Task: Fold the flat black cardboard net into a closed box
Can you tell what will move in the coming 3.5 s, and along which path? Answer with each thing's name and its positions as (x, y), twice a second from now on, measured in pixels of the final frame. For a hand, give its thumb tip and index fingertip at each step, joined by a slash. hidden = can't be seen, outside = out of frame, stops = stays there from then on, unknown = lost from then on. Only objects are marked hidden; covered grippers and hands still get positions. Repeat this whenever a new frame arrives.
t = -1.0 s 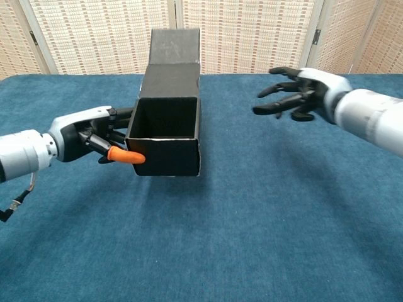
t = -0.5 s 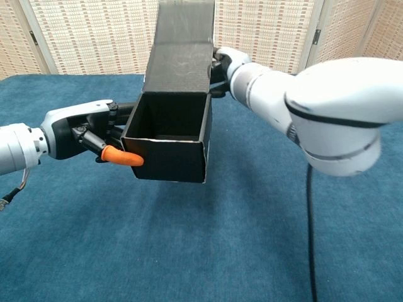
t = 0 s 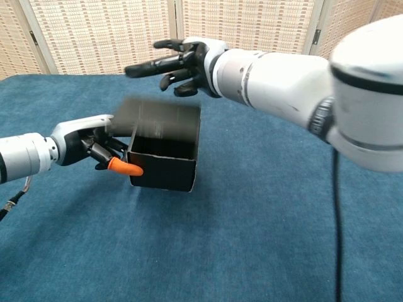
black cardboard box: (163, 146) (159, 165) (154, 164) (159, 165) (162, 164) (162, 159) stops
left robot hand: (142, 172)/(142, 123) (139, 181)/(148, 132) (131, 191)/(137, 131) (105, 164)/(120, 101) (95, 150)/(112, 87) (89, 149)/(107, 85) (74, 145)/(94, 79) outside
right robot hand: (125, 72)/(154, 45) (138, 133)/(141, 74) (146, 154)/(139, 88) (160, 169)/(141, 114) (168, 178)/(148, 140) (169, 168)/(155, 139) (176, 138)/(156, 103) outside

